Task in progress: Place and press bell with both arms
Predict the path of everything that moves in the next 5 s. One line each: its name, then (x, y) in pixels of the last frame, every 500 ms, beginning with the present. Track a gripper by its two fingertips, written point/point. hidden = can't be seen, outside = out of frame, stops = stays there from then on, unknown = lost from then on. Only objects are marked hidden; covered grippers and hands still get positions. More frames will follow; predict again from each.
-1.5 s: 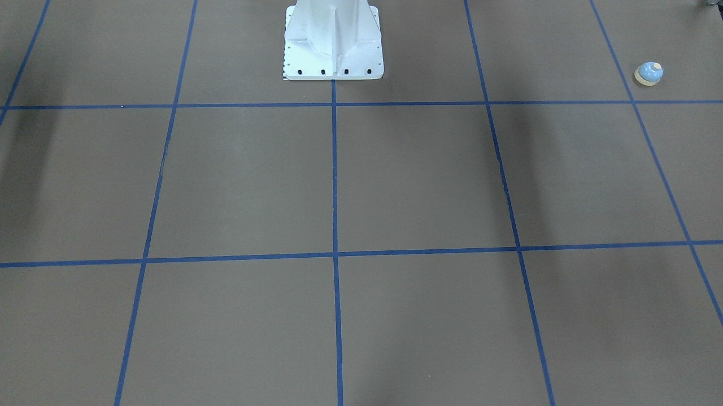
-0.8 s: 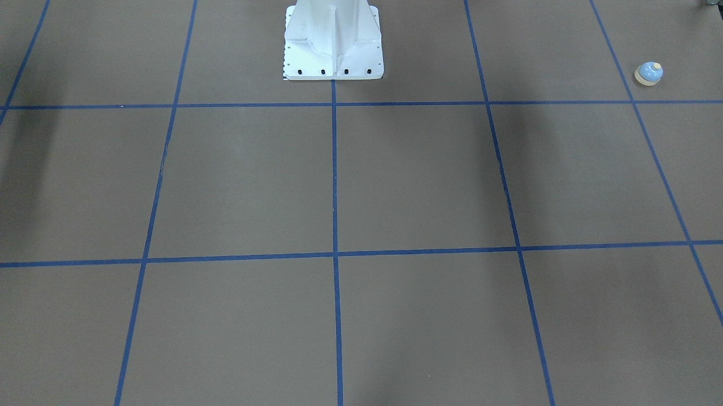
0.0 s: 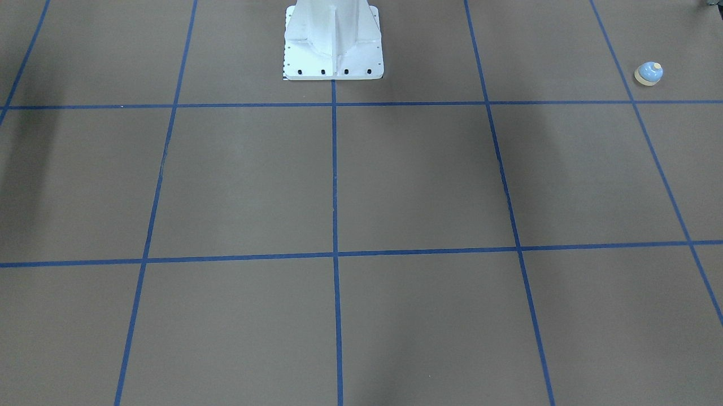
robot's left gripper: outside outside/(687, 94) (673, 65)/(635, 95) (622, 55)/(601, 89) (622, 41)/(615, 74) (634, 54)/(637, 81) (646, 53)/(654, 79) (644, 52)/(654, 76) (647, 56)/(656, 81) stops

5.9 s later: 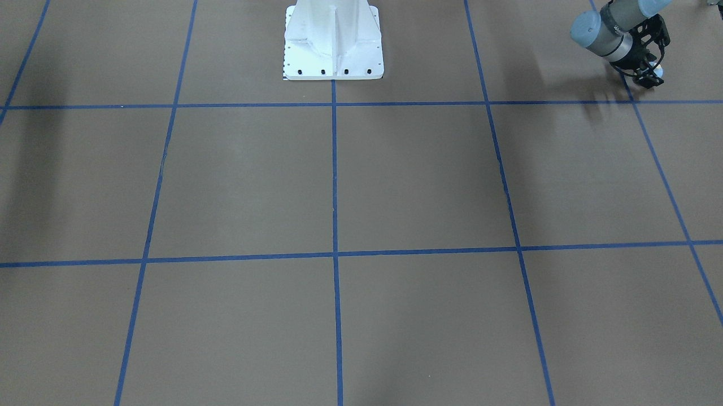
small blue bell: (651, 73) (660, 61) (663, 51) (658, 53) (645, 82) (607, 148) (521, 183) (432, 214) (354, 236) (342, 236) (333, 237)
robot's left gripper: (652, 61)/(658, 83) (660, 59)/(665, 77) (664, 42)/(665, 62) (658, 53)/(653, 75) (651, 111)/(635, 131) (598, 170)/(572, 183) (505, 211)/(472, 214) (430, 247)/(397, 242) (363, 253)/(334, 244) (342, 256)/(315, 246) (342, 255)/(316, 245)

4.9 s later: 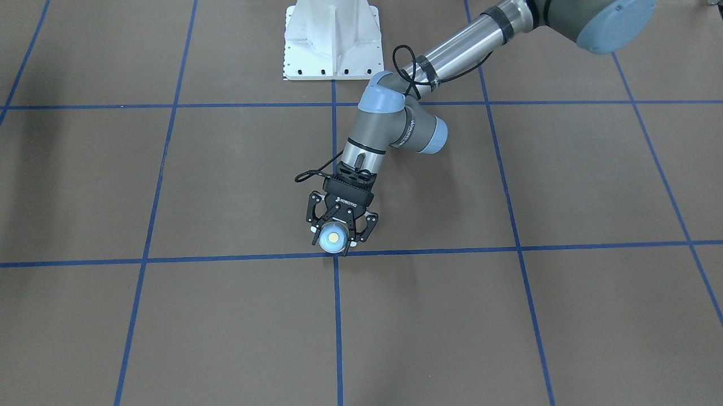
robot's left gripper: (342, 255)/(316, 245) (342, 254)/(316, 244) (342, 254)/(316, 244) (342, 253)/(316, 243) (347, 252)/(309, 238) (361, 268)/(320, 253) (405, 288)/(362, 275) (485, 285)/(439, 271) (562, 266)/(514, 254) (647, 227)/(591, 215) (685, 211)/(627, 199)
robot's right gripper: outside outside outside outside outside outside (57, 200)/(5, 206) (198, 214)/(174, 215) (276, 227)/(276, 227) (321, 236)/(321, 236) (338, 237)/(338, 237)

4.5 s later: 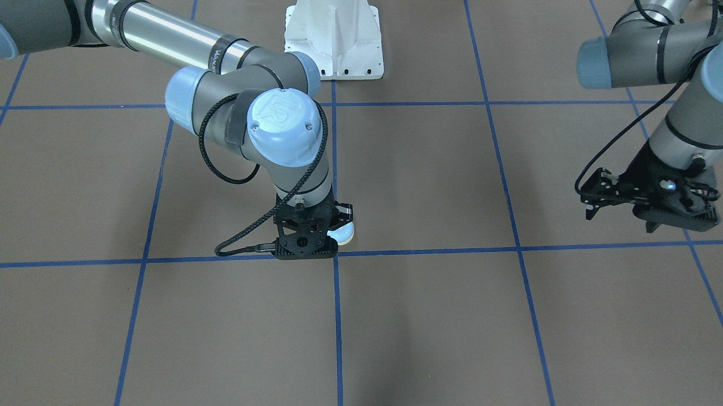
robot's left gripper: (640, 230)/(585, 218) (684, 211)/(626, 200) (686, 210)/(628, 199) (686, 210)/(628, 199) (686, 210)/(628, 199) (687, 209)/(629, 199) (702, 200)/(645, 190) outside/(708, 161) outside outside outside
robot's right gripper: (319, 235)/(319, 235) (337, 237)/(337, 237) (341, 232)/(341, 232) (340, 228)/(340, 228) (339, 227)/(339, 227) (344, 226)/(344, 226) (328, 225)/(312, 225) (228, 222)/(178, 228) (74, 214)/(21, 225) outside outside

